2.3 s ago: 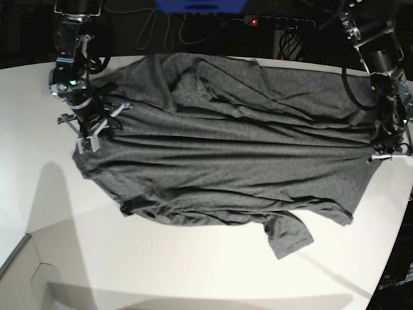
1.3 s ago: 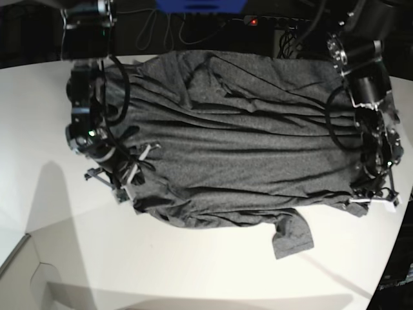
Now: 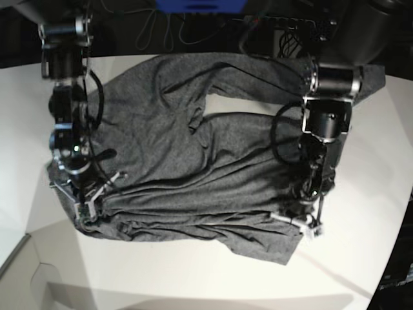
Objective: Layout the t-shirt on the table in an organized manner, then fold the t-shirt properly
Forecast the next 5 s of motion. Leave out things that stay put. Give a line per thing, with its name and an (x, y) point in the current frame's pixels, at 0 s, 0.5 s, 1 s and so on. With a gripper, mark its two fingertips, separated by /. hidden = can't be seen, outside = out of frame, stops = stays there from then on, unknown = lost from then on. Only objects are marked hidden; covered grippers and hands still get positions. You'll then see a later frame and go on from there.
grey long-sleeved t-shirt: (199, 156) (199, 156) (194, 156) (191, 151) (191, 151) (189, 152) (188, 152) stops
robot's left gripper: (286, 219)/(285, 219) (315, 226)/(314, 226) (335, 240)/(334, 240) (312, 242)/(311, 243) (297, 173)/(296, 173) (312, 114)/(310, 115) (326, 83)/(324, 84) (334, 111)/(332, 111) (330, 117)/(329, 117) (305, 123)/(304, 123) (324, 119)/(324, 119)
robot's right gripper: (100, 203)/(99, 203) (112, 142)/(111, 142) (92, 127)/(91, 127) (73, 118)/(72, 118) (72, 119)/(72, 119) (73, 122)/(72, 122) (73, 121)/(72, 121) (57, 117)/(56, 117) (52, 112)/(52, 112) (57, 114)/(56, 114) (59, 115)/(59, 114)

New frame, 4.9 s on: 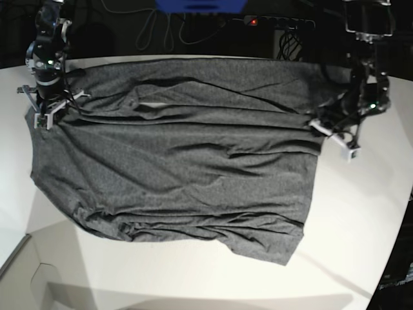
grey long-sleeved t-shirt: (184, 151) (188, 150) (190, 149) (190, 149) (190, 149) (190, 149) stops
robot's left gripper: (318, 123)/(317, 124) (348, 108)/(348, 108) (354, 106)/(354, 106) (348, 119)/(348, 119) (341, 171)/(340, 171) (303, 225)/(303, 225) (305, 217)/(305, 217) (324, 238)/(324, 238) (320, 226)/(320, 226) (341, 172)/(336, 174) (345, 76)/(334, 82)
robot's right gripper: (59, 115)/(58, 115) (63, 116)/(62, 115) (67, 117)/(66, 117) (66, 119)/(66, 119) (59, 160)/(58, 160) (90, 187)/(89, 187) (89, 174)/(88, 174) (81, 167)/(80, 167) (79, 151)/(78, 151) (80, 120)/(67, 121) (79, 111)/(65, 112)

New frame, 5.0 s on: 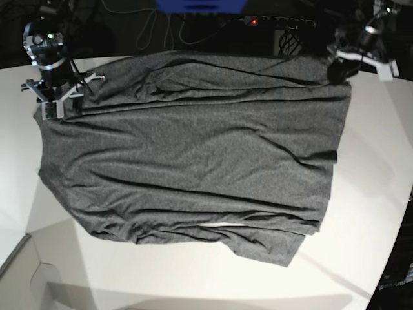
grey long-sleeved t-shirt: (193, 150) (193, 150) (193, 150) (193, 150) (193, 150) (193, 150) (193, 150) (193, 150) (193, 155) (193, 161) (194, 162)
robot's left gripper: (345, 76)/(334, 82) (347, 60)/(333, 66) (347, 63)/(334, 69) (339, 65)/(326, 71) (335, 69)/(334, 70) (335, 70)/(334, 70) (333, 78)/(332, 79) (334, 81)/(333, 81) (336, 95)/(335, 95) (340, 100)/(339, 100) (328, 97)/(327, 97)
robot's right gripper: (79, 111)/(65, 112) (82, 109)/(68, 110) (83, 102)/(69, 104) (82, 102)/(69, 104) (81, 102)/(68, 103) (116, 81)/(91, 84) (126, 72)/(103, 74) (113, 74)/(112, 74) (101, 89)/(100, 89) (98, 107)/(97, 107) (92, 136)/(92, 136)

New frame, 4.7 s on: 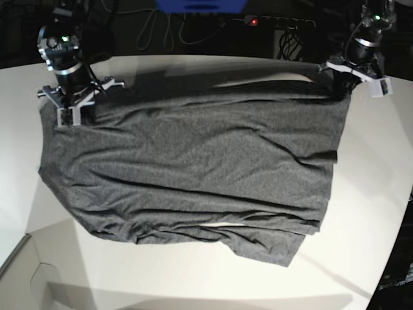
robot's left gripper: (336, 95)/(335, 95) (340, 103)/(339, 104) (341, 112)/(340, 112) (343, 103)/(342, 104) (351, 102)/(337, 106) (358, 99)/(335, 107) (359, 82)/(331, 94) (358, 89)/(332, 103) (346, 94)/(329, 103) (337, 103)/(336, 104) (350, 122)/(349, 123)
robot's right gripper: (92, 121)/(91, 121) (94, 141)/(93, 142) (99, 143)/(98, 143) (98, 146)/(97, 146) (101, 134)/(101, 134) (107, 121)/(98, 121) (105, 120)/(89, 121) (104, 112)/(88, 114) (95, 114)/(72, 113) (95, 107)/(71, 107) (110, 86)/(87, 87)

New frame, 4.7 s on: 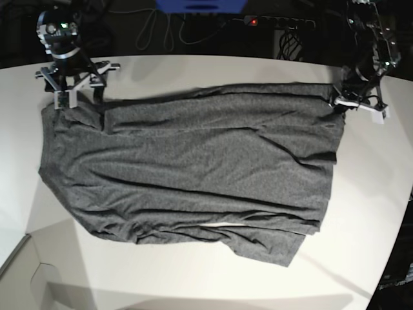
robot's left gripper: (339, 107)/(338, 108) (352, 132)/(351, 133) stops
robot's right gripper: (102, 100)/(78, 101) (107, 94)/(85, 95) (100, 129)/(78, 129) (77, 127)/(54, 126) (119, 118)/(96, 121) (129, 122)/(106, 126) (108, 146)/(85, 147) (131, 112)/(107, 117) (145, 114)/(123, 119) (145, 110)/(124, 115) (134, 111)/(133, 111)

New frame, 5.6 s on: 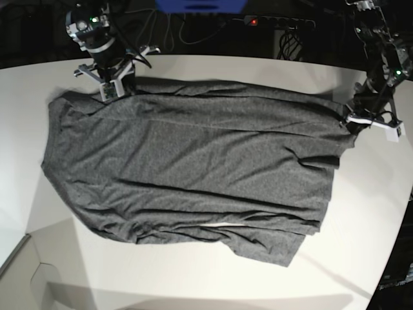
robot's right gripper: (133, 88)/(132, 88) (135, 76)/(134, 76) (139, 74)/(125, 77) (140, 88)/(124, 92) (124, 131)/(107, 133) (126, 97)/(109, 100) (137, 83)/(121, 87) (137, 97)/(121, 100) (137, 117)/(121, 120) (135, 99)/(119, 103) (157, 88)/(141, 93)

